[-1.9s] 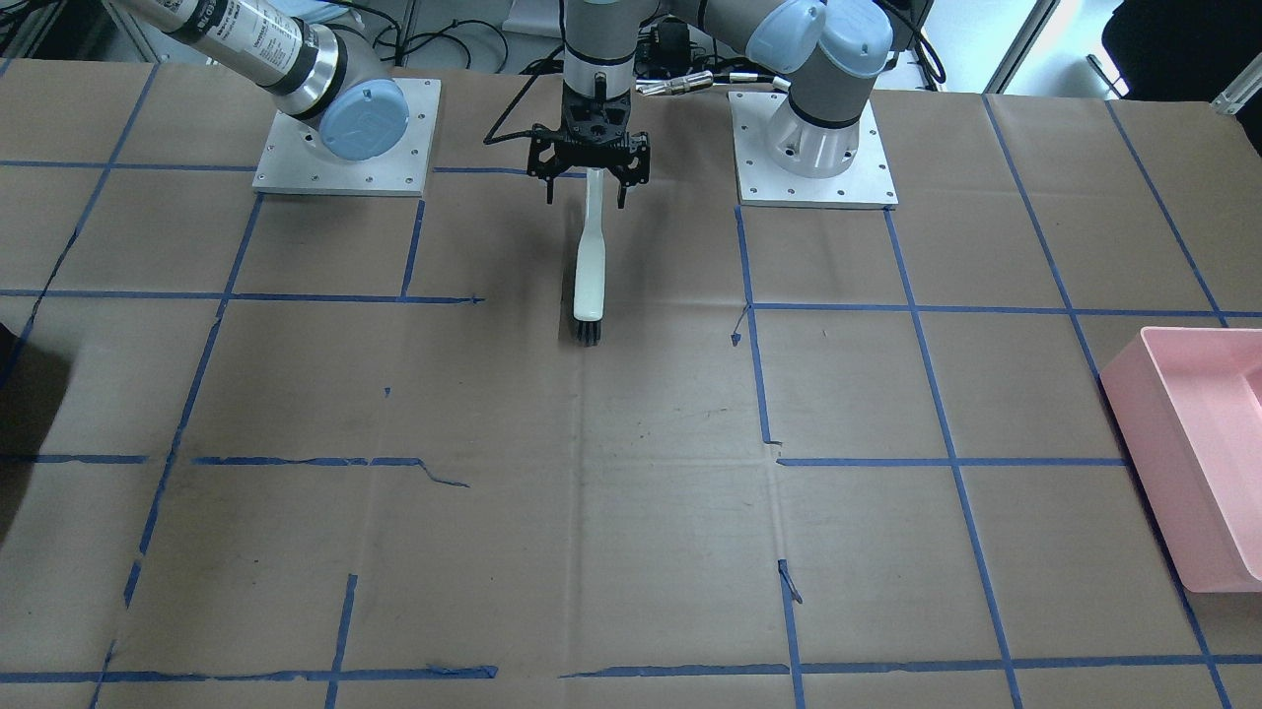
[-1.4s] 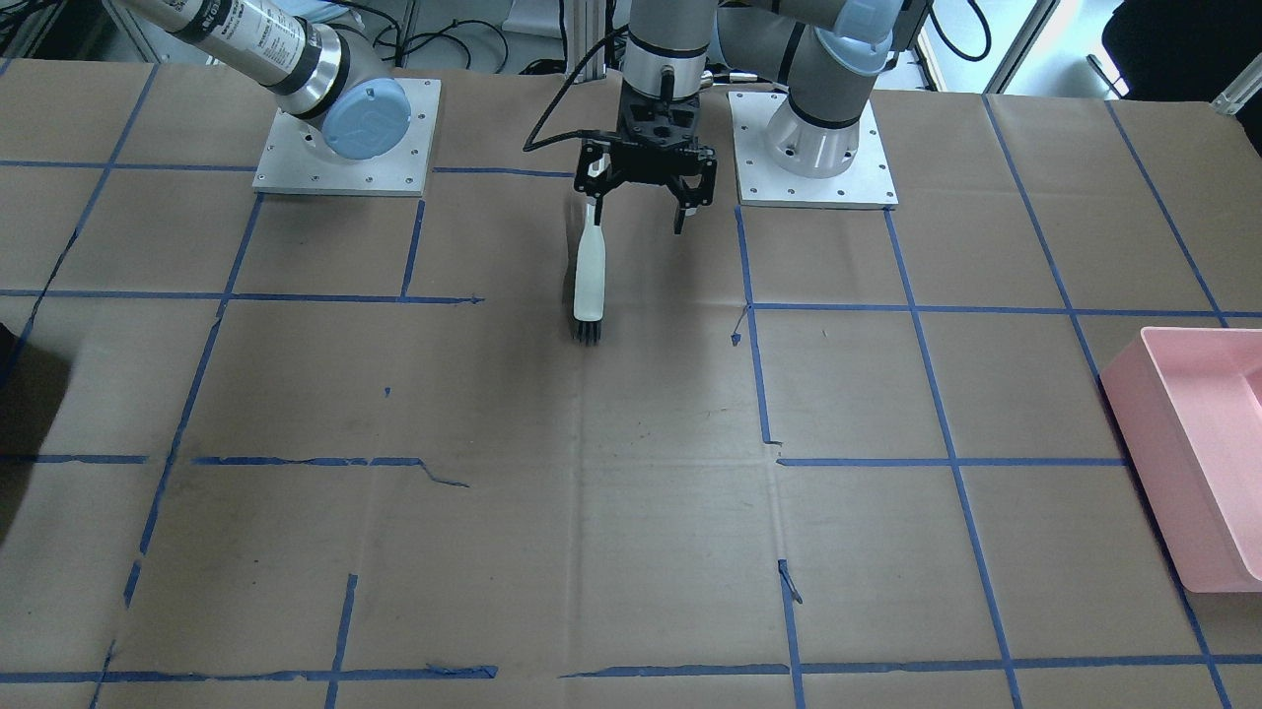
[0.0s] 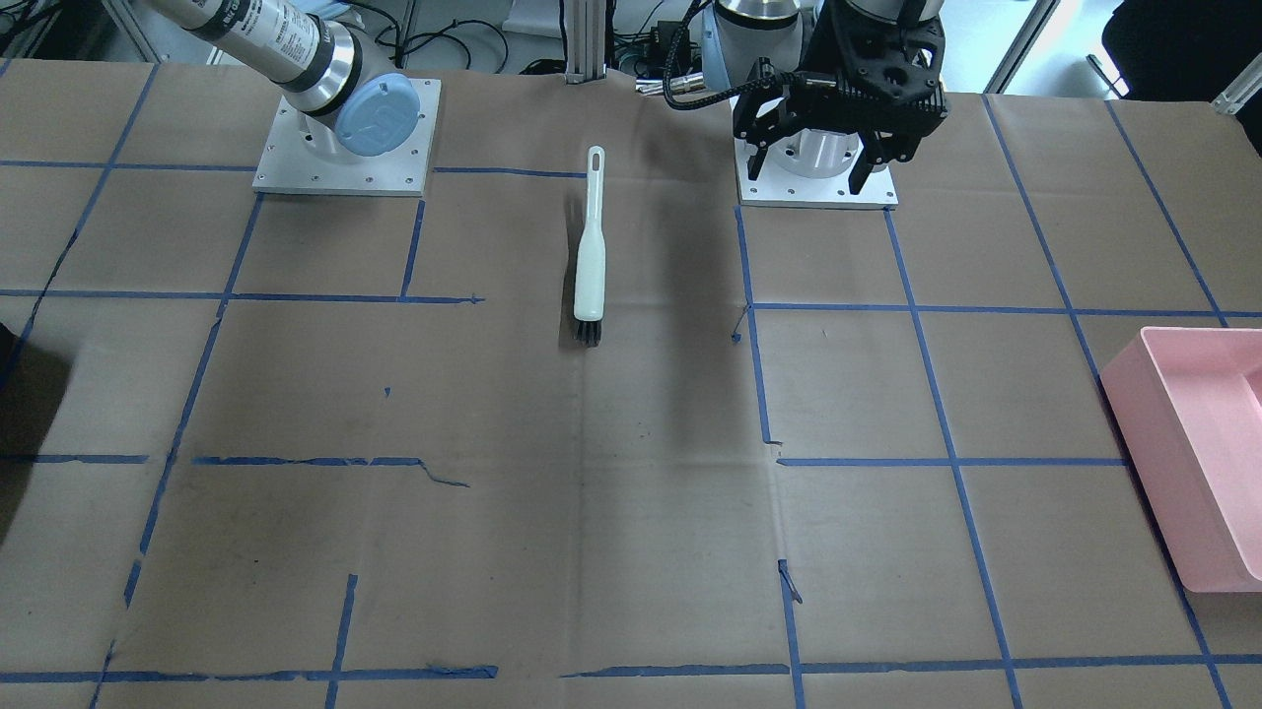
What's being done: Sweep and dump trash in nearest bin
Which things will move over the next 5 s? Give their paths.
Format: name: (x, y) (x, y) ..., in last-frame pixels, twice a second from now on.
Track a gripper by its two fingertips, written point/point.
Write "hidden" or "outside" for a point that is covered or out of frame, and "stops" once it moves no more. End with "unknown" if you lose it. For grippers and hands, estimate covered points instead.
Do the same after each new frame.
robot's left gripper: (849, 189)/(757, 176) (874, 206)/(781, 199) stops

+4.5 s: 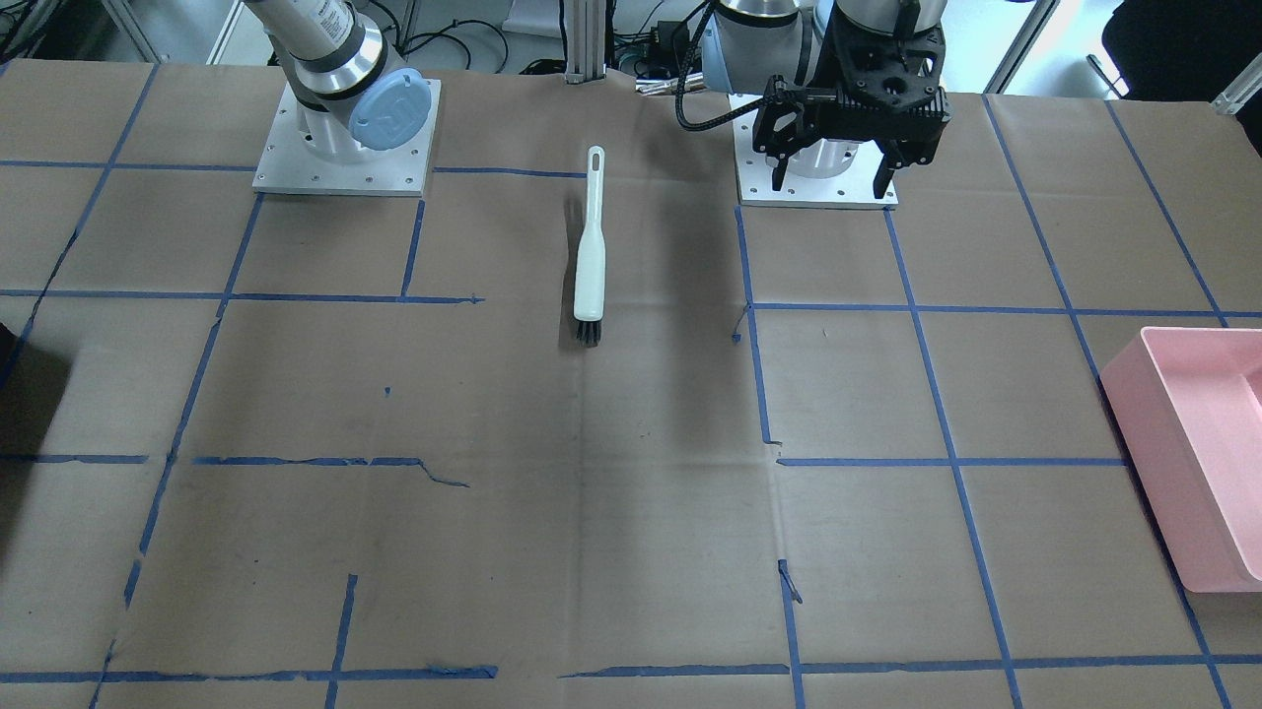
pale green dustpan: hidden hidden hidden (0, 374) (89, 463) (230, 505) (403, 518) (487, 505) (564, 495) (569, 532) (568, 546)
robot's right gripper: outside outside outside outside outside (156, 366)/(115, 384) (373, 370)/(338, 381) (508, 364)/(477, 370) (571, 369)/(542, 372) (583, 420)/(555, 421) (582, 433)/(556, 433)

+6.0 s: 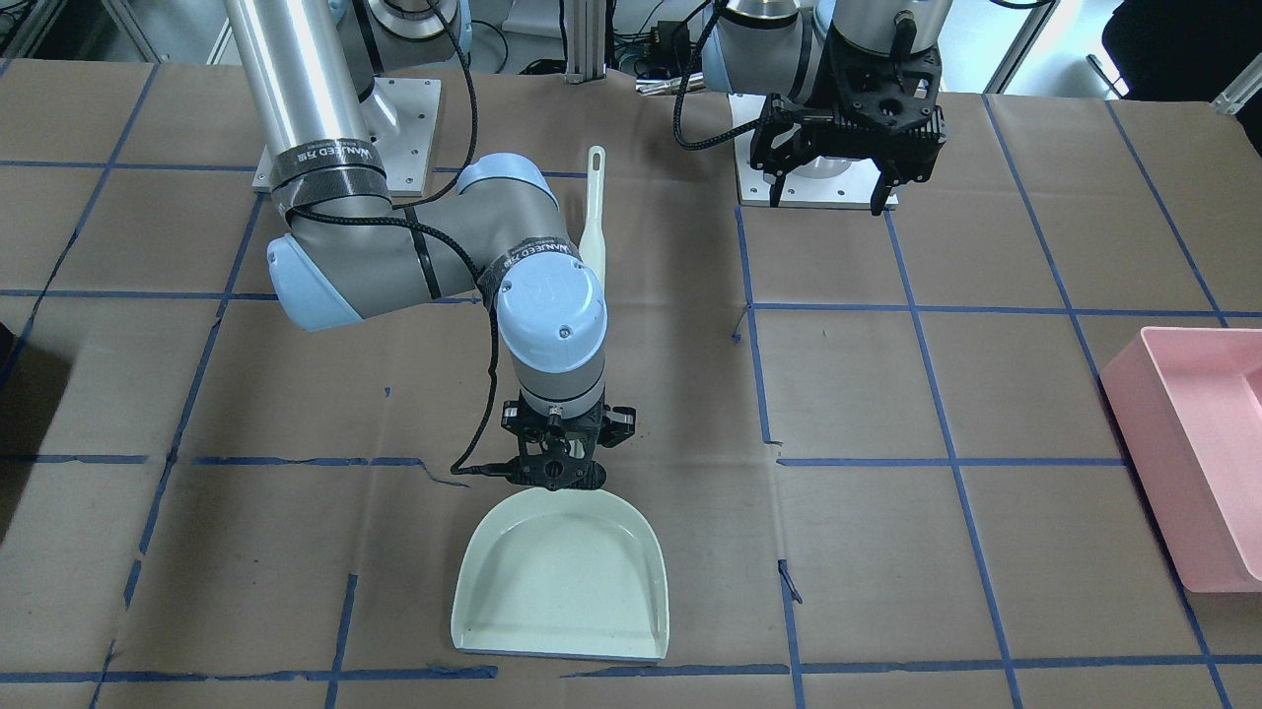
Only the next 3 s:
robot's right gripper: (585, 444)/(559, 443) (589, 456)/(563, 455) (590, 458)/(561, 456) (603, 456)/(540, 453) (573, 437)/(491, 437) (440, 386)/(348, 395) (351, 310)/(252, 318)

